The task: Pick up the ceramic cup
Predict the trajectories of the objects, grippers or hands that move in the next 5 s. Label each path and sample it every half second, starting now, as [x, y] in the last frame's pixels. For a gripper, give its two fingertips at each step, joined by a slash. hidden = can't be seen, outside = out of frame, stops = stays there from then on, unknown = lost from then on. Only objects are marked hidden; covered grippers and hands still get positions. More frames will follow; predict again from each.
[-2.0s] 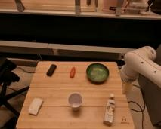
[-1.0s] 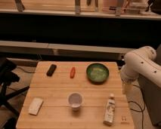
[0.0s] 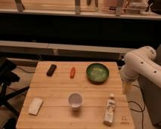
robot's right gripper: [124, 94]/[119, 75] [118, 94]/[111, 76] [116, 95]/[107, 76] [113, 95]/[102, 77] [109, 95]/[97, 78] [105, 97]/[92, 81] [105, 96]/[90, 81] [104, 96]/[88, 82] [102, 96]/[85, 83] [101, 96]/[83, 85] [100, 97]/[82, 86]

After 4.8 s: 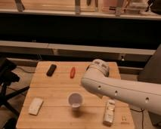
robot's right gripper: [100, 97]/[82, 86] [100, 97]/[81, 87] [99, 99]/[81, 90] [99, 100]/[80, 93] [99, 101]/[80, 95] [98, 102]/[79, 96] [98, 103]/[79, 98] [98, 104]/[79, 100] [97, 105]/[79, 101] [97, 106]/[79, 101] [97, 106]/[79, 102]

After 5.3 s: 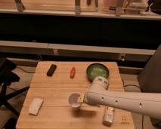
pale lavender cup: [75, 101] [75, 101] [75, 102] [75, 102] [75, 102] [75, 102] [76, 102] [76, 102] [76, 102] [78, 102] [80, 101]

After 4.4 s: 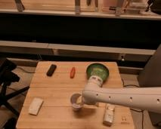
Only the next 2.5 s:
pale lavender cup: [77, 102] [80, 101] [82, 101] [83, 99] [83, 98] [84, 96]
robot's right gripper: [96, 106]/[78, 104] [97, 106]/[79, 104] [92, 106]/[85, 105] [89, 102]/[88, 102] [90, 101]/[89, 101] [91, 100]/[89, 99]

